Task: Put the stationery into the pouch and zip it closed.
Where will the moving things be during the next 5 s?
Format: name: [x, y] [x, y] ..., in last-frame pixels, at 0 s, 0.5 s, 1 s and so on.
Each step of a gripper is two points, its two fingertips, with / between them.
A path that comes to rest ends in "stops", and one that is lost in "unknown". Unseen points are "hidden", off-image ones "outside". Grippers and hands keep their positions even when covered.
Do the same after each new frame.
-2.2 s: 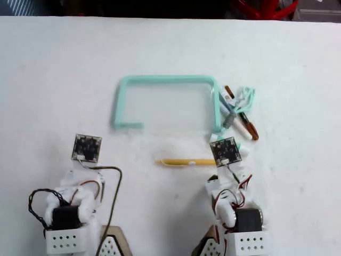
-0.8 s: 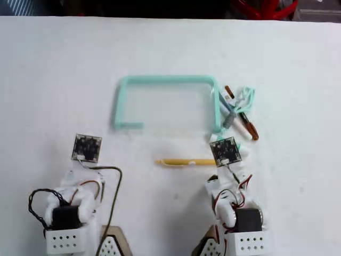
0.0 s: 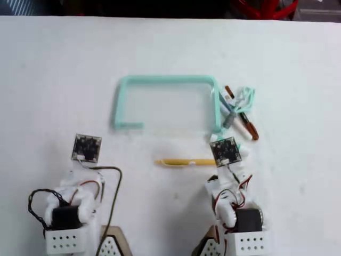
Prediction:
left gripper: [85, 178]/[88, 178] [85, 178]/[88, 178] [85, 178]/[88, 178] [84, 172]/[87, 172] [75, 144]/[78, 145] [69, 117]/[72, 117] [83, 99]/[87, 100] [112, 105]/[117, 107] [121, 109]/[129, 111] [125, 117]/[134, 120] [120, 123]/[130, 126]

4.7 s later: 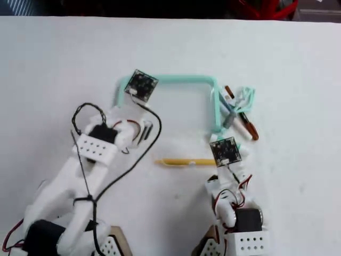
left gripper: [125, 123]/[134, 126] [117, 123]/[127, 125] [119, 124]/[129, 126] [125, 125]/[135, 128] [122, 124]/[133, 126] [126, 126]/[141, 129] [133, 126]/[149, 133] [117, 118]/[134, 121] [106, 116]/[123, 118] [115, 115]/[133, 118] [115, 115]/[133, 118]
right gripper: [220, 181]/[223, 180] [220, 181]/[223, 180] [218, 143]/[222, 143] [218, 103]/[222, 102] [185, 107]/[189, 106] [205, 96]/[209, 96] [219, 99]/[223, 99] [228, 113]/[232, 113] [230, 114]/[234, 114] [230, 114]/[241, 115] [228, 114]/[239, 116]

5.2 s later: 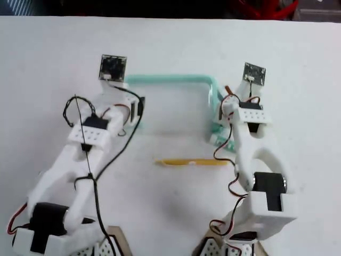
clear pouch with mint zipper: [166, 105] [166, 105] [166, 105] [165, 106] [165, 106] [165, 106] [165, 106] [163, 106] [161, 106] stops
left gripper: [115, 115]/[133, 118] [124, 119]/[141, 125] [133, 122]/[150, 133] [142, 126]/[158, 140] [141, 123]/[158, 137] [140, 121]/[157, 134] stops
right gripper: [228, 114]/[238, 116] [226, 109]/[238, 111] [224, 103]/[237, 105] [222, 98]/[237, 100] [225, 103]/[239, 104] [225, 108]/[239, 108] [223, 112]/[237, 111] [220, 110]/[233, 109] [216, 110]/[228, 109] [215, 110]/[223, 108] [214, 109]/[220, 108]

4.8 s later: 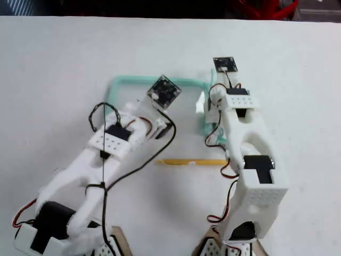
clear pouch with mint zipper: [159, 107] [158, 107] [158, 105] [159, 100] [157, 97] [158, 95] [157, 101] [155, 110] [152, 111] [149, 113] [147, 116]
left gripper: [139, 121]/[157, 134] [139, 121]/[157, 135] [141, 122]/[160, 137] [147, 120]/[169, 136] [152, 114]/[177, 130] [149, 109]/[176, 124] [144, 104]/[173, 115] [144, 103]/[173, 115] [140, 100]/[169, 112] [140, 102]/[164, 113] [140, 105]/[160, 113]
right gripper: [215, 109]/[221, 108] [214, 109]/[219, 108] [216, 100]/[220, 99] [212, 81]/[217, 81] [194, 69]/[200, 67] [187, 65]/[193, 63] [178, 63]/[185, 61] [169, 62]/[175, 60] [166, 63]/[172, 60] [159, 66]/[165, 63] [151, 69]/[157, 66]

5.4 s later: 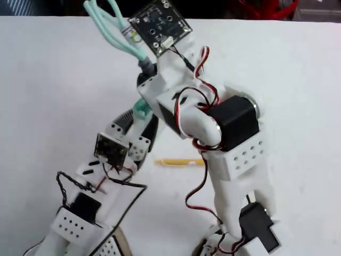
clear pouch with mint zipper: [144, 117] [153, 109] [158, 106] [159, 104] [160, 103] [160, 102] [148, 97] [148, 97] [147, 91] [143, 92] [141, 91]
left gripper: [140, 107]/[157, 114] [144, 109]/[163, 111] [144, 109]/[163, 111] [145, 109]/[163, 112] [146, 110]/[164, 113] [144, 109]/[163, 114] [129, 103]/[149, 104] [129, 99]/[149, 100] [131, 88]/[149, 89] [126, 89]/[144, 90] [124, 89]/[142, 90]
right gripper: [145, 72]/[151, 69] [153, 51]/[159, 48] [169, 43]/[175, 41] [180, 43]/[190, 41] [200, 47]/[213, 45] [239, 70]/[255, 70] [237, 103]/[252, 103] [234, 125]/[250, 122] [223, 133]/[237, 126] [213, 143]/[226, 133] [213, 144]/[225, 133]

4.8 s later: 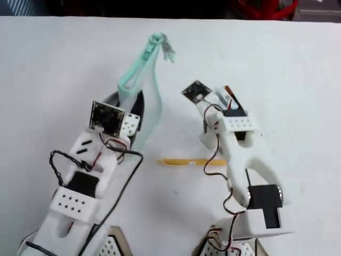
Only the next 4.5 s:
green and white glue stick: hidden hidden hidden hidden hidden hidden [177, 65] [134, 55] [128, 60] [129, 68]
left gripper: [124, 89]/[142, 90] [124, 89]/[142, 90] [124, 89]/[142, 90] [123, 90]/[144, 91] [122, 95]/[150, 97] [122, 98]/[152, 101] stops
right gripper: [212, 143]/[225, 133] [213, 145]/[224, 134] [214, 146]/[223, 136] [217, 145]/[224, 136] [224, 136]/[233, 130] [208, 101]/[221, 94] [170, 65]/[187, 54] [116, 48]/[132, 35] [108, 51]/[123, 38] [111, 62]/[125, 51]

